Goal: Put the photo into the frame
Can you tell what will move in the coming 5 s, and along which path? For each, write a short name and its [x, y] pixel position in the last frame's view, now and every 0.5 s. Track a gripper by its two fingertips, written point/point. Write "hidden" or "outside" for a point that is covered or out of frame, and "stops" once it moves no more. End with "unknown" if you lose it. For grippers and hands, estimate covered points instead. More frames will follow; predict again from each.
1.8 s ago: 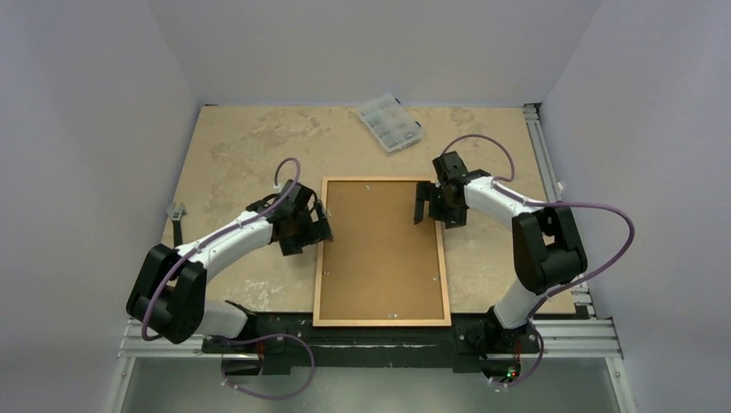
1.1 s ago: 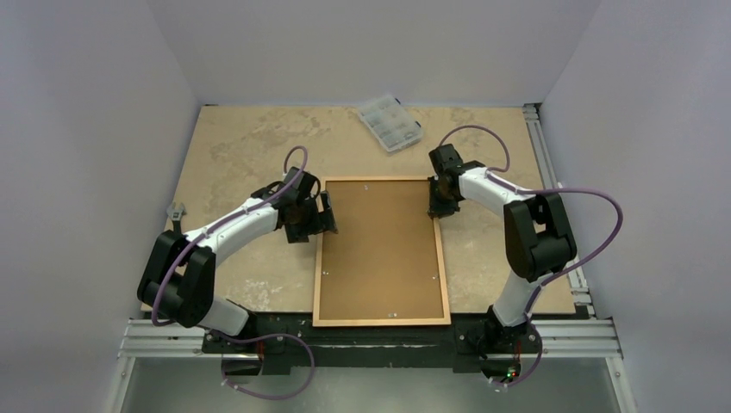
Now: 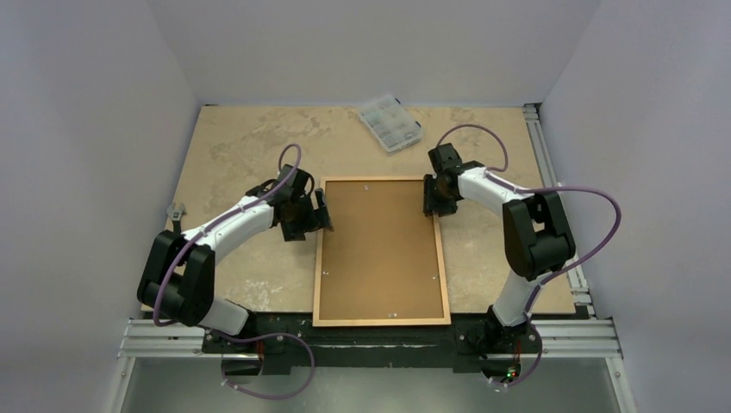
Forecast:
robot's left gripper: [307, 237]/[331, 229] [308, 237]/[331, 229] [306, 230]/[330, 222] [308, 215]/[329, 209] [313, 214]/[331, 211] [322, 212]/[323, 212] [313, 223]/[336, 216] [317, 253]/[339, 244] [330, 216]/[352, 210] [338, 219]/[362, 215] [293, 282]/[313, 272]
robot's right gripper: [427, 213]/[437, 214] [434, 211]/[435, 211] [416, 216]/[440, 218] [413, 224]/[437, 227] [412, 224]/[436, 227] [412, 224]/[436, 228] [413, 226]/[436, 229] [414, 245]/[438, 247] [406, 277]/[431, 276] [383, 298]/[406, 296] [372, 288]/[394, 285]

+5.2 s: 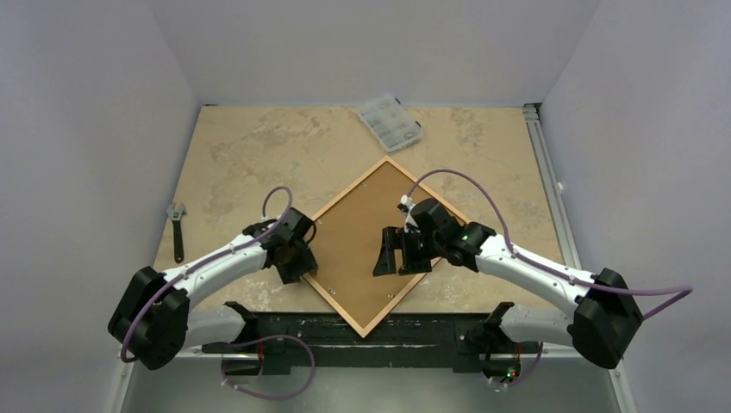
wooden picture frame with photo: [377, 238] [388, 231] [391, 225] [391, 225] [390, 225] [376, 240] [369, 248] stops
robot's left gripper: [301, 278]/[314, 272] [311, 253]/[315, 252] [311, 235]/[316, 235] [294, 250]/[322, 244] [311, 265]/[336, 253] [301, 265]/[327, 253] [284, 265]/[314, 253] [284, 271]/[313, 258] stops
robot's right gripper: [375, 272]/[396, 272] [414, 230]/[436, 236] [435, 225]/[461, 233] [451, 202]/[480, 214] [442, 207]/[468, 218] [431, 238]/[456, 246] [428, 233]/[455, 241] [431, 230]/[458, 236] [429, 228]/[454, 233] [428, 228]/[446, 230] [436, 228]/[442, 228]

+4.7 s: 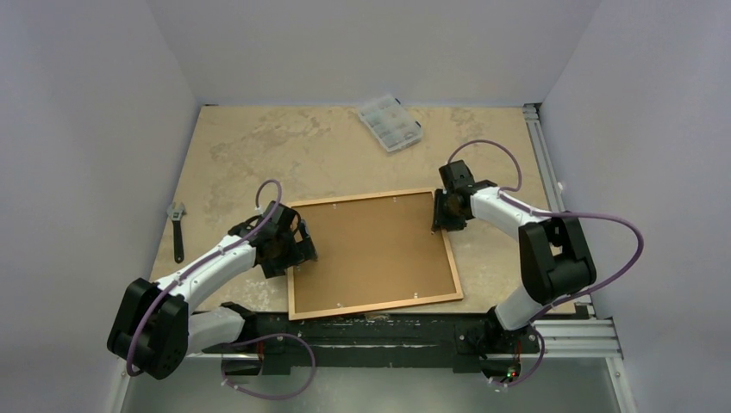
robot's left gripper: [286, 272]/[315, 259] [286, 271]/[315, 259] [286, 271]/[315, 259] [286, 271]/[315, 259] [282, 274]/[311, 261] [277, 277]/[306, 266] [274, 275]/[304, 263] [279, 272]/[304, 262] [289, 265]/[289, 265] [282, 267]/[307, 257] [288, 266]/[314, 257]
robot's right gripper: [435, 228]/[442, 229] [436, 228]/[442, 229] [433, 235]/[443, 236] [441, 234]/[443, 235] [432, 234]/[449, 235] [442, 233]/[442, 233] [421, 230]/[447, 233] [417, 236]/[442, 241] [417, 236]/[442, 241] [419, 239]/[444, 244] [418, 248]/[443, 251]

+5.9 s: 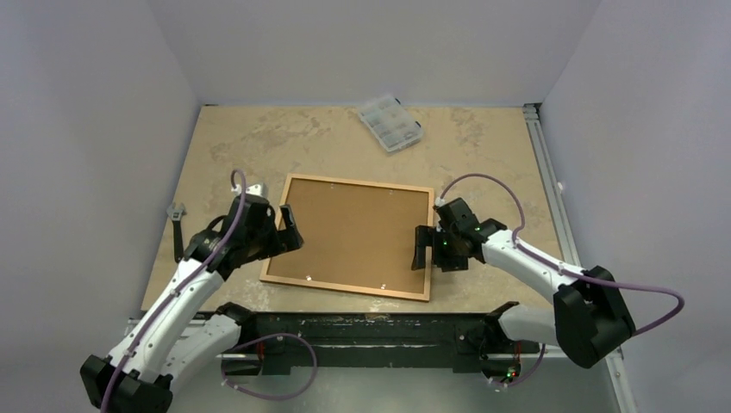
wooden picture frame with photo: [353, 233] [348, 229] [346, 228] [339, 226] [331, 216] [328, 218] [322, 214] [314, 204] [308, 201] [311, 210] [316, 219]
robot's left gripper: [269, 250]/[301, 241] [282, 276]/[310, 267] [294, 279]/[322, 272] [312, 251]/[343, 259] [332, 247]/[358, 272] [342, 249]/[362, 272] [338, 249]/[346, 257] [328, 242]/[332, 246] [308, 235]/[313, 239] [310, 249]/[315, 255] [319, 257]/[324, 264]
robot's right gripper: [413, 267]/[439, 269] [394, 256]/[420, 257] [409, 273]/[427, 274] [412, 271]/[413, 271] [408, 242]/[409, 242] [409, 241]/[410, 241] [405, 237]/[406, 237] [398, 210]/[418, 209] [421, 198]/[443, 182] [401, 244]/[408, 206] [385, 253]/[382, 211]

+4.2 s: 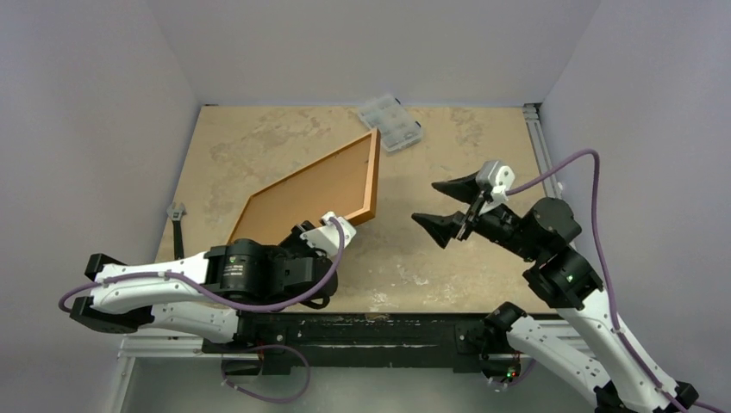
wooden picture frame with photo: [307, 203] [315, 216] [316, 221] [310, 235] [302, 243] [293, 238] [305, 230] [318, 223] [324, 230] [328, 237] [331, 241]
robot's left gripper: [303, 239]/[308, 244] [317, 256]/[322, 262] [321, 258]/[325, 264] [317, 250]/[324, 259] [328, 227]/[358, 258] [331, 221]/[365, 245] [333, 246]/[367, 264] [331, 258]/[366, 272] [340, 274]/[374, 283] [349, 270]/[383, 278] [332, 230]/[365, 234]
robot's right gripper: [412, 212]/[428, 185] [397, 253]/[398, 207] [376, 254]/[372, 223] [371, 245]/[370, 238] [376, 244]/[375, 237] [377, 236]/[378, 230] [386, 221]/[388, 216] [398, 218]/[400, 216] [404, 236]/[407, 236] [409, 243]/[415, 244] [409, 230]/[431, 234]

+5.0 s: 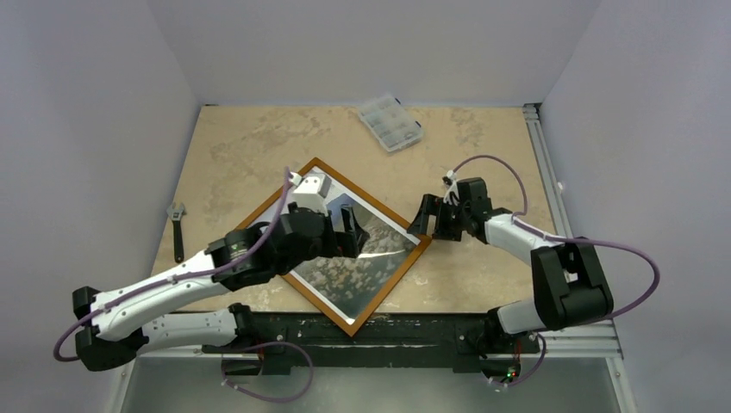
wooden picture frame with photo: [331, 241] [331, 241] [331, 241] [331, 241] [327, 239] [354, 253] [361, 257] [361, 256] [364, 244] [367, 231] [381, 223]
robot's left gripper: [332, 231]/[366, 234] [310, 224]/[340, 224] [313, 242]/[344, 239] [319, 247]/[353, 245] [311, 248]/[345, 245] [305, 249]/[339, 246] [279, 269]/[312, 260] [272, 289]/[302, 274] [280, 288]/[307, 276] [300, 286]/[328, 277] [321, 285]/[348, 275]
robot's right gripper: [409, 230]/[430, 235] [420, 212]/[446, 215] [409, 257]/[433, 261] [395, 270]/[410, 271] [399, 260]/[404, 260] [429, 233]/[436, 235] [424, 232]/[451, 235] [419, 262]/[442, 268] [412, 248]/[437, 255] [408, 197]/[433, 201] [414, 198]/[443, 200]

